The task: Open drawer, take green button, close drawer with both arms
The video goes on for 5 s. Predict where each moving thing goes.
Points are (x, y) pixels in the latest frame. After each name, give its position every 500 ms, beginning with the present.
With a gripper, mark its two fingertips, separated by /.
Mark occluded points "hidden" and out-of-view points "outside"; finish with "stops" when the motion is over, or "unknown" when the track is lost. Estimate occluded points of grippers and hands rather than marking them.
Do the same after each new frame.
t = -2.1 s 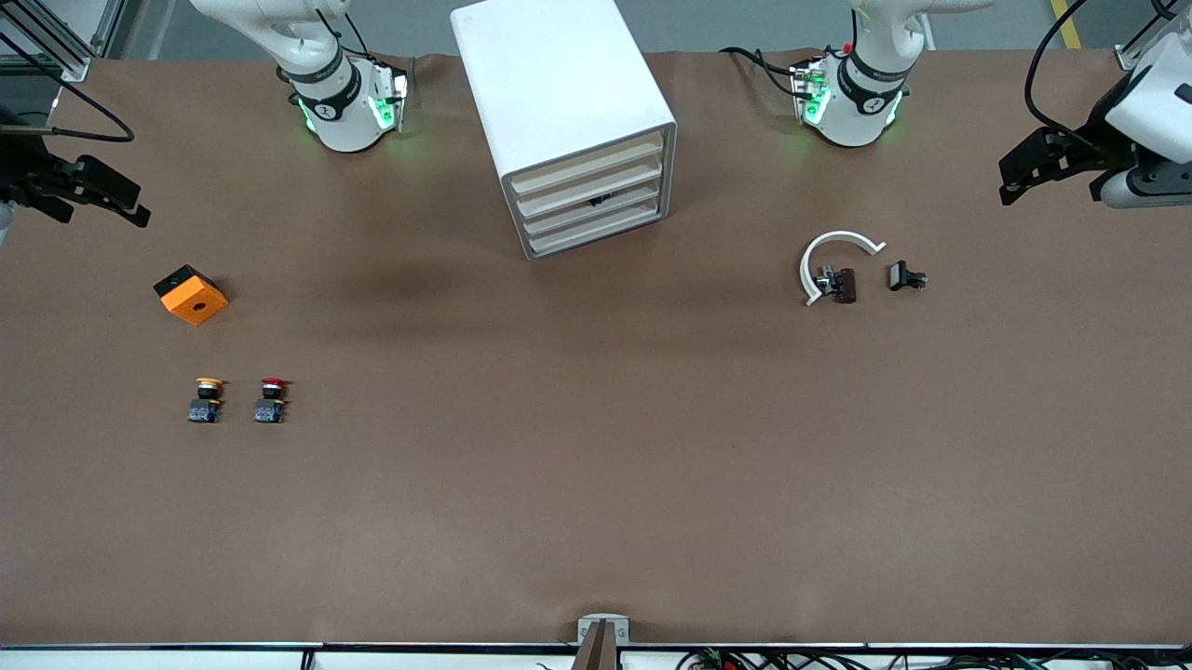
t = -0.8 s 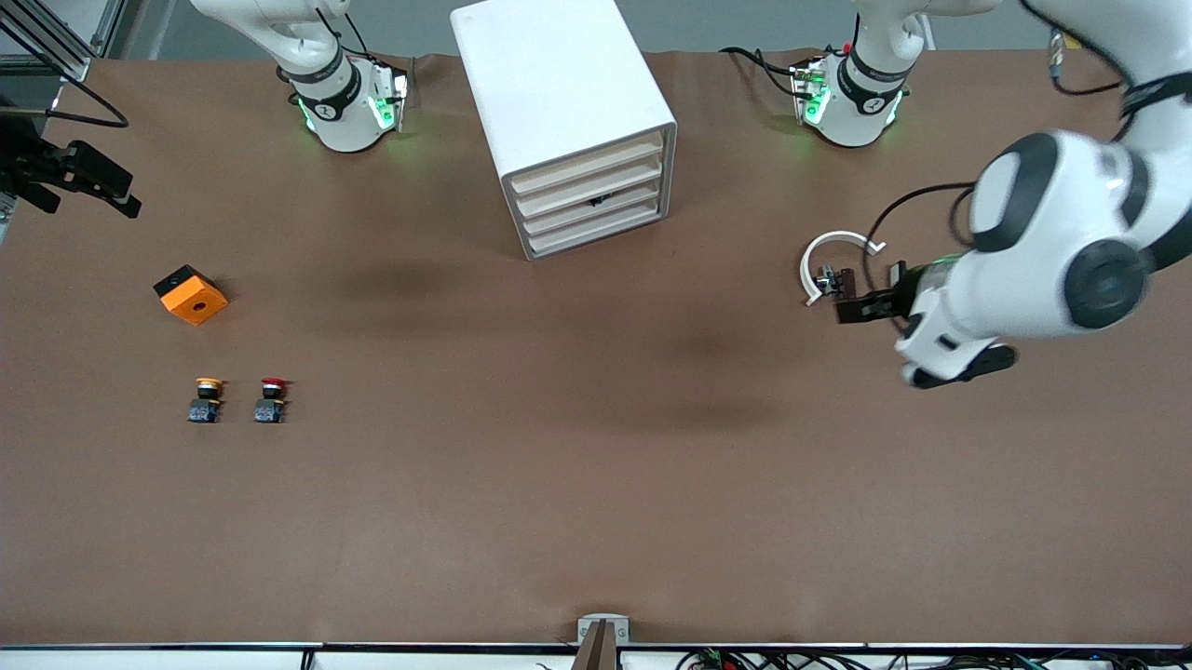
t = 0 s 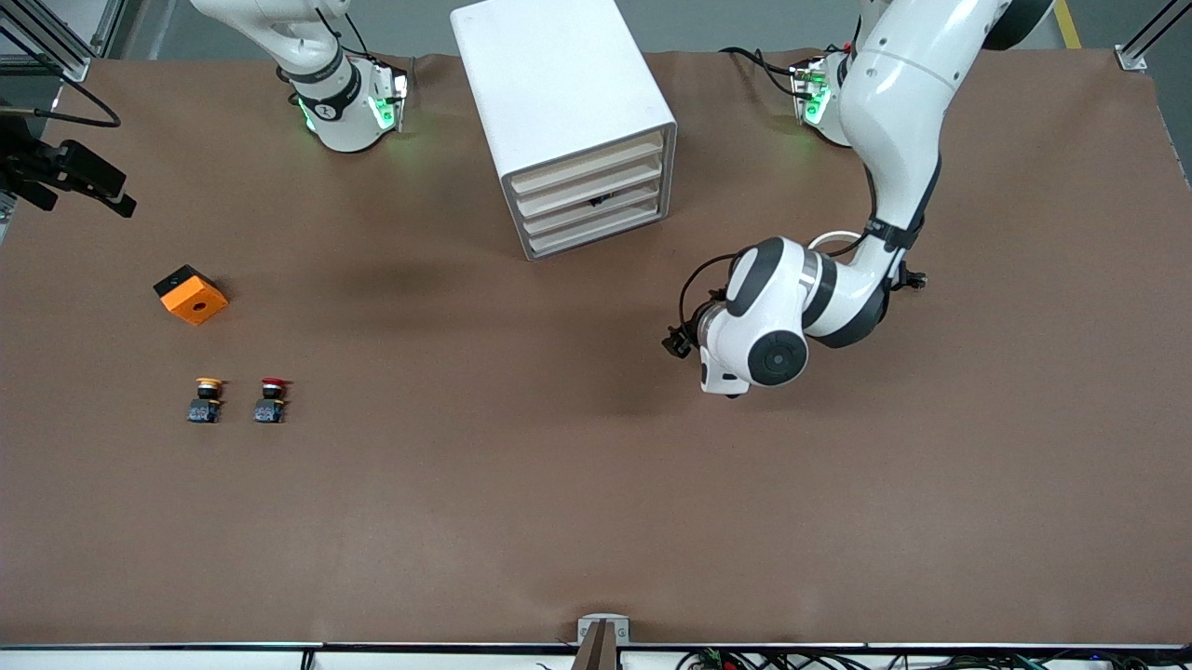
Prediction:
white drawer: (577, 171) (577, 171) (577, 171) (577, 171) (577, 171) (577, 171) (578, 175) (580, 182) (585, 194) (590, 208) (597, 223)
green push button: (607, 190) (607, 190) (607, 190) (607, 190) (607, 190) (607, 190) (608, 193) (610, 199) (614, 212) (620, 227) (626, 243)
robot's left gripper: (672, 329)/(709, 296) (653, 322)/(665, 276) (626, 290)/(621, 248) (615, 257)/(612, 218) (596, 230)/(595, 208) (590, 217)/(589, 201) (587, 205)/(586, 199) (590, 219)/(589, 214) (594, 238)/(593, 233) (600, 255)/(599, 250) (605, 274)/(603, 264)
robot's right gripper: (57, 205)/(130, 211) (59, 204)/(131, 211) (60, 205)/(132, 211) (60, 205)/(132, 211) (60, 205)/(133, 211) (59, 206)/(133, 211) (49, 204)/(124, 209) (48, 211)/(123, 216) (74, 244)/(146, 249) (120, 271)/(188, 275) (123, 273)/(190, 279)

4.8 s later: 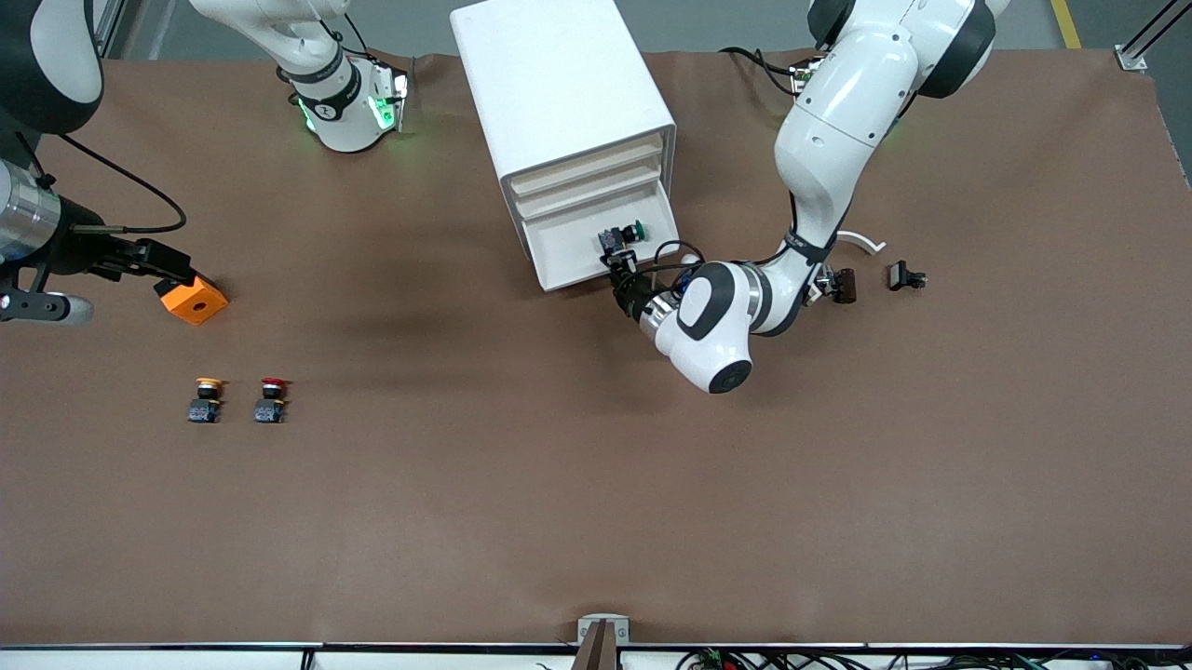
white drawer: (594, 216) (602, 235) stops
green push button: (622, 236) (632, 254) stops
robot's left gripper: (603, 264)/(602, 258) (620, 315)/(615, 283) (659, 373)/(650, 326) (707, 397)/(709, 340) (762, 387)/(797, 338) (819, 363)/(877, 333) (866, 329)/(930, 305) (942, 294)/(1010, 278) (982, 266)/(1054, 258) (961, 258)/(1034, 253) (959, 256)/(1032, 252)
robot's right gripper: (122, 274)/(190, 279) (161, 266)/(226, 279) (328, 225)/(384, 259) (498, 211)/(535, 255) (573, 219)/(599, 262) (602, 232)/(625, 275) (611, 239)/(634, 281) (610, 242)/(632, 283) (610, 243)/(632, 284) stops

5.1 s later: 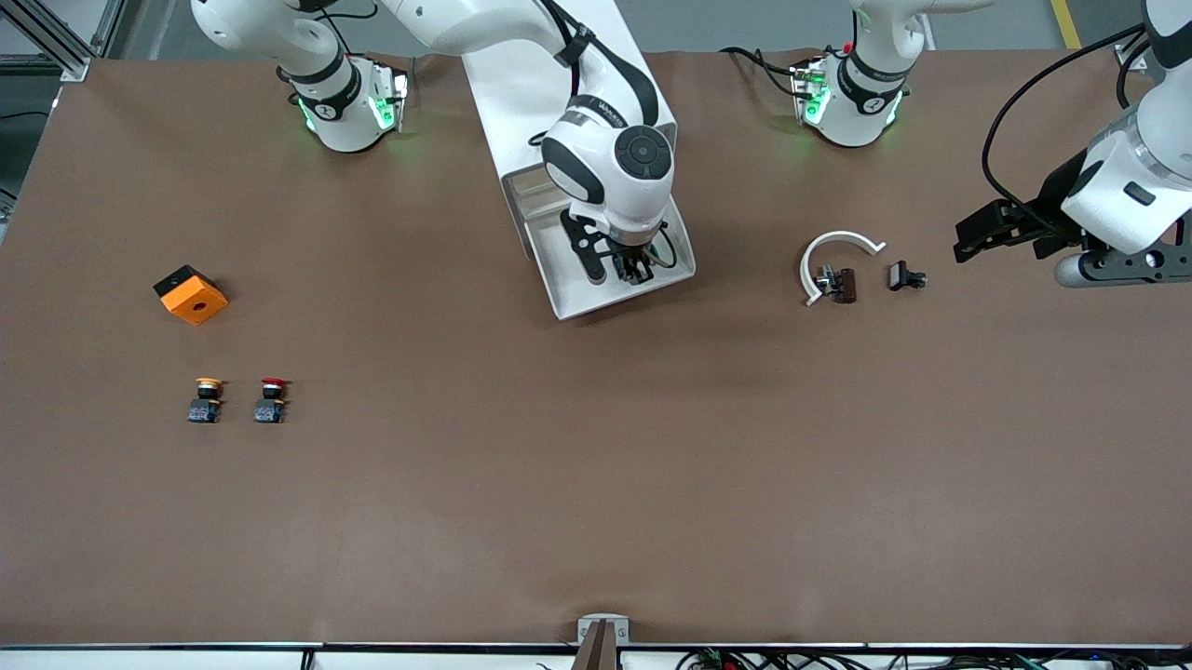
white drawer: (605, 242) (605, 242) (605, 242) (605, 242) (605, 242) (605, 242) (605, 242) (605, 242) (605, 242) (600, 229) (589, 201)
green push button: (635, 262) (639, 269) (600, 315) (523, 343) (442, 367) (364, 389) (332, 390) (340, 387) (335, 389) stops
robot's left gripper: (959, 256)/(1032, 253) (958, 257)/(1031, 253) (957, 256)/(1030, 253) (955, 256)/(1028, 253) (952, 256)/(1025, 253) (899, 283)/(968, 279) (810, 329)/(872, 331) (724, 346)/(776, 342) (661, 328)/(707, 315) (625, 300)/(669, 286) (611, 266)/(654, 251)
robot's right gripper: (617, 256)/(628, 276) (623, 265)/(633, 282) (589, 311)/(606, 326) (459, 378)/(480, 388) (375, 394)/(398, 400) (342, 406)/(364, 407) (316, 408)/(338, 408) (325, 405)/(346, 403) (319, 405)/(340, 403) (324, 406)/(345, 405) (325, 412)/(346, 411)

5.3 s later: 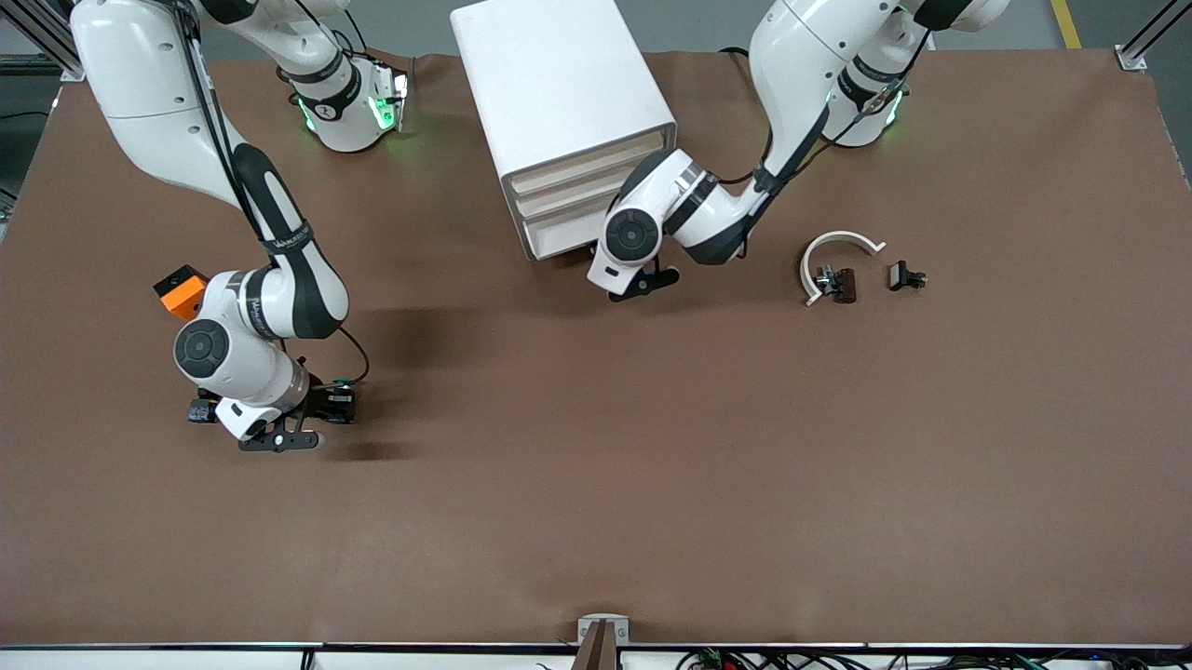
robot's left gripper: (601, 245)/(644, 231) (589, 225)/(631, 210) (590, 259)/(633, 241) (642, 329)/(688, 303) (722, 338)/(777, 307) (858, 320)/(924, 290) (957, 270)/(1039, 253) (1008, 228)/(1091, 220) (986, 214)/(1065, 209) (978, 199)/(1057, 197) (989, 197)/(1069, 194)
robot's right gripper: (327, 415)/(347, 414) (323, 418)/(344, 418) (307, 419)/(353, 417) (289, 419)/(339, 416) (202, 396)/(261, 393) (118, 343)/(188, 343) (89, 332)/(162, 334) (43, 285)/(125, 286) (17, 247)/(101, 247) (15, 238)/(99, 238) (34, 231)/(114, 234)

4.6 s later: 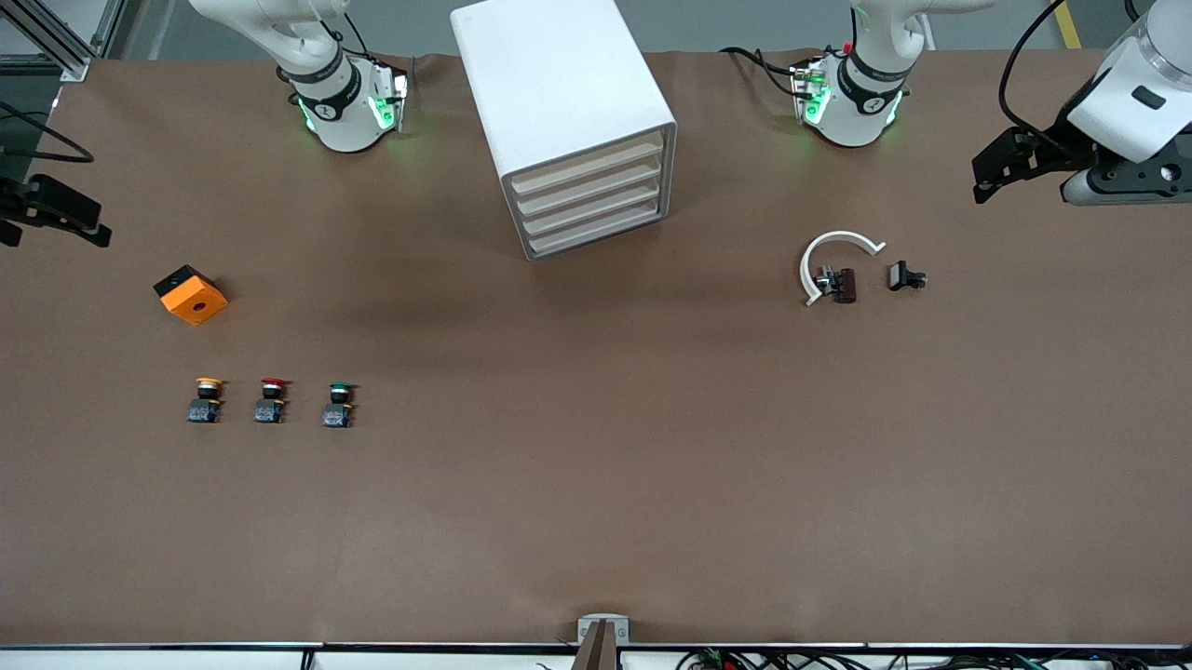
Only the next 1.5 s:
robot's left gripper: (978, 198)/(1058, 196) (990, 196)/(1070, 193) (994, 188)/(1075, 185) (1001, 172)/(1086, 174)
robot's right gripper: (24, 239)/(107, 240) (33, 227)/(113, 230) (28, 215)/(107, 218) (32, 207)/(107, 213)

